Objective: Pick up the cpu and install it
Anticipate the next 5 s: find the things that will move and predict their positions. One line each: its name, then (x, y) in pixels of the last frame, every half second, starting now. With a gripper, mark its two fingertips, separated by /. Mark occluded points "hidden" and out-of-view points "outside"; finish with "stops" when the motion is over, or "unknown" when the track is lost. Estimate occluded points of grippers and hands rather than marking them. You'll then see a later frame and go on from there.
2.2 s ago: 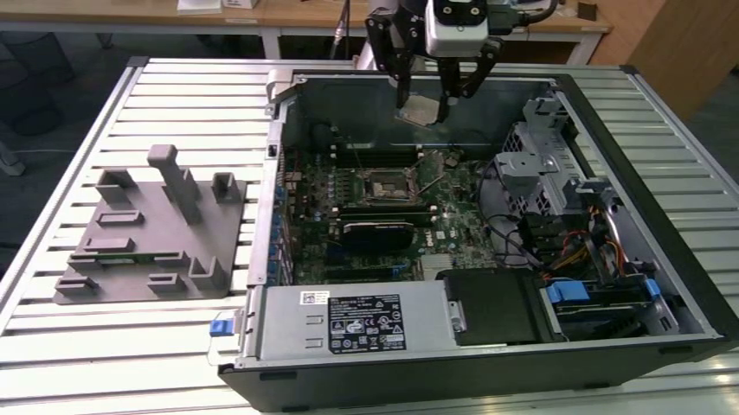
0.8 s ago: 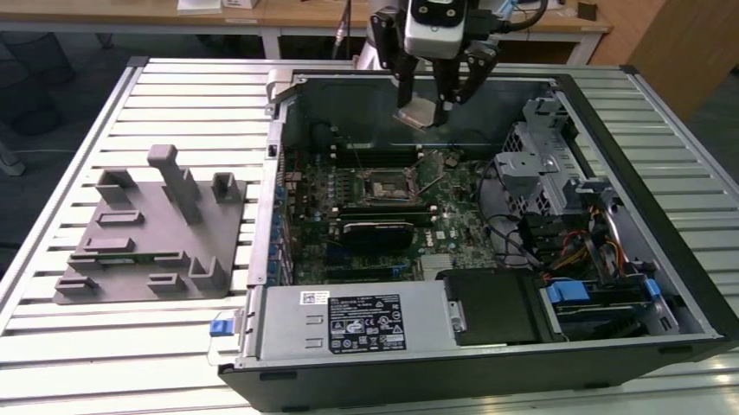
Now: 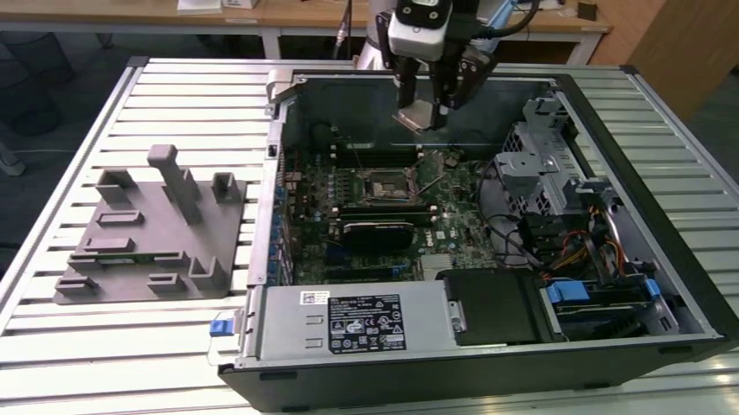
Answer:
square silver CPU: (417, 115) (417, 116) (417, 116) (416, 117) (413, 118) (406, 119) (397, 120) stops
gripper: (433, 144)/(406, 126) (432, 145)/(407, 126) (431, 146)/(408, 126) (430, 147)/(408, 126) (427, 147)/(407, 126) (419, 148)/(400, 126) (410, 149)/(392, 127) (408, 152)/(392, 130) stops

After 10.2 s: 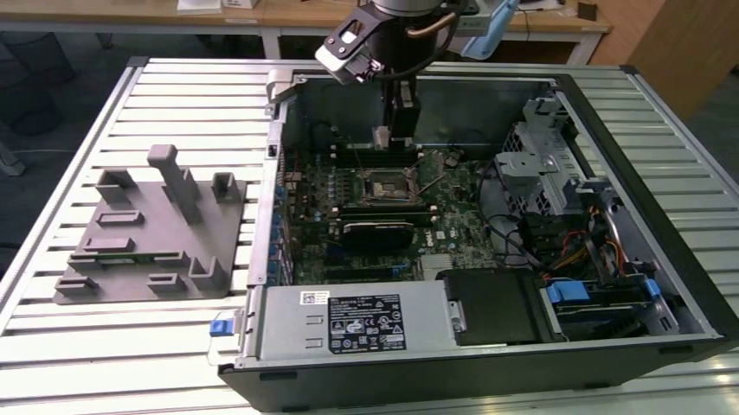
square silver CPU: (390, 137) (390, 139) (390, 140) (389, 141) (389, 144) (389, 147) (389, 150) (389, 153) (389, 155) stops
gripper: (394, 165)/(390, 143) (394, 166)/(390, 144) (394, 167)/(390, 145) (394, 168)/(389, 146) (393, 170)/(389, 148) (393, 172)/(389, 150) (393, 175)/(389, 154) (393, 179)/(389, 158) (393, 183)/(389, 162) stops

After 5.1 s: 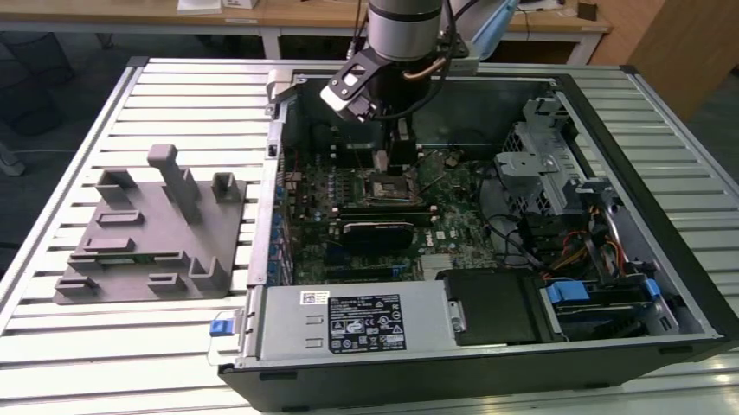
square silver CPU: (389, 160) (389, 161) (389, 161) (389, 161) (389, 164) (388, 167) (388, 169) stops

